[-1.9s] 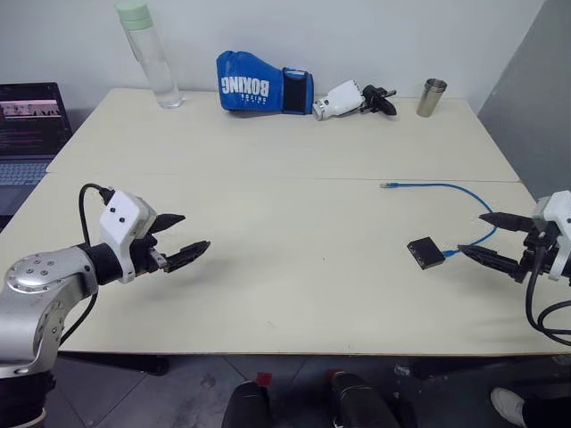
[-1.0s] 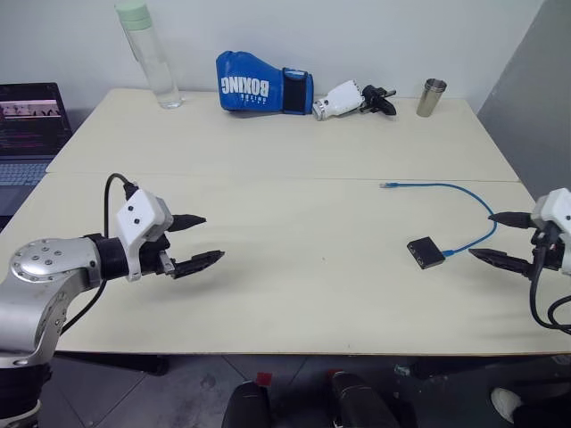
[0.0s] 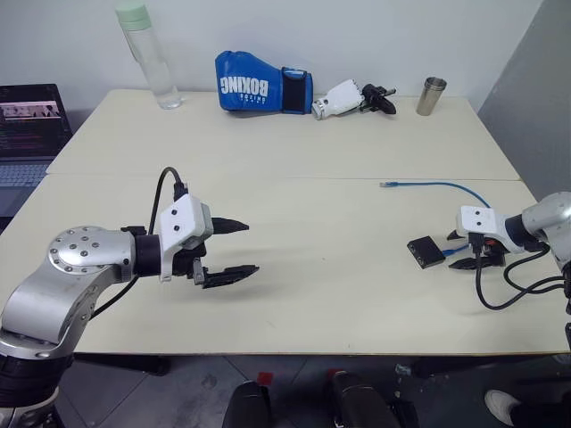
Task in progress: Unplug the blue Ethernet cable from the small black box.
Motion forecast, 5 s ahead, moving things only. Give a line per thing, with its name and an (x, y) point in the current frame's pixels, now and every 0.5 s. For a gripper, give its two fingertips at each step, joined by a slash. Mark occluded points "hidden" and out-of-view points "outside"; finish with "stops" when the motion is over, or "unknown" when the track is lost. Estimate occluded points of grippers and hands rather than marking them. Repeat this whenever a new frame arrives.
small black box: (426, 252) (403, 239) (381, 225) (345, 211) (320, 208) (299, 205) (294, 212) (290, 219) (295, 224) stops
blue Ethernet cable: (452, 209) (443, 206) (433, 204) (415, 193) (397, 190) (384, 187) (378, 195) (372, 203) (373, 209) stops
left gripper: (249, 227)/(260, 267) (250, 222)/(262, 259) (251, 217)/(265, 251) (263, 210)/(276, 233) (280, 208)/(289, 223) (294, 207)/(298, 216) (292, 212)/(296, 223) (290, 217)/(293, 230) (294, 220)/(296, 235) stops
right gripper: (447, 238)/(448, 266) (426, 232)/(426, 248) (406, 226)/(405, 230) (370, 209)/(371, 215) (345, 203)/(347, 209) (326, 196)/(328, 203) (327, 201)/(328, 216) (328, 205)/(327, 228) (318, 210)/(316, 233) (313, 218)/(310, 241) (312, 223)/(310, 239)

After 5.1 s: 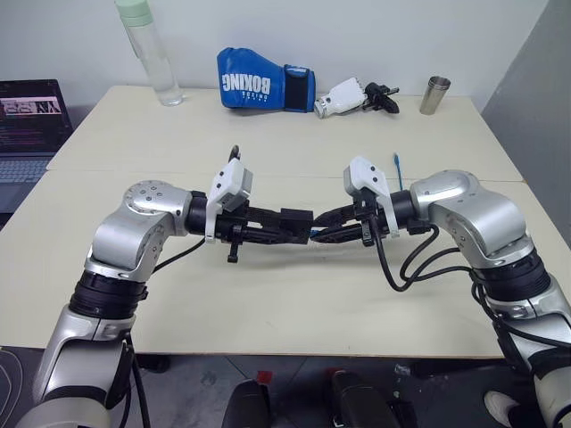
small black box: (296, 226) (294, 226) (294, 226) (294, 227) (294, 227) (291, 228) (277, 230) (270, 224) (250, 204) (221, 189) (220, 191)
blue Ethernet cable: (374, 211) (373, 212) (373, 212) (373, 213) (372, 214) (374, 215) (392, 220) (413, 222) stops
left gripper: (294, 222)/(296, 237) (293, 222)/(295, 236) (293, 222)/(295, 236) (292, 222)/(295, 237) (292, 222)/(295, 237) (289, 223)/(291, 238) (276, 228)/(278, 240) (271, 222)/(274, 233) (249, 202)/(256, 210) (214, 187)/(228, 194) (205, 190)/(228, 198)
right gripper: (311, 224)/(310, 238) (310, 229)/(310, 235) (316, 224)/(315, 238) (313, 228)/(312, 240) (311, 230)/(309, 241) (314, 231)/(311, 241) (345, 242)/(342, 251) (371, 249)/(366, 266) (342, 218)/(333, 248) (304, 191)/(292, 222) (300, 194)/(288, 224)

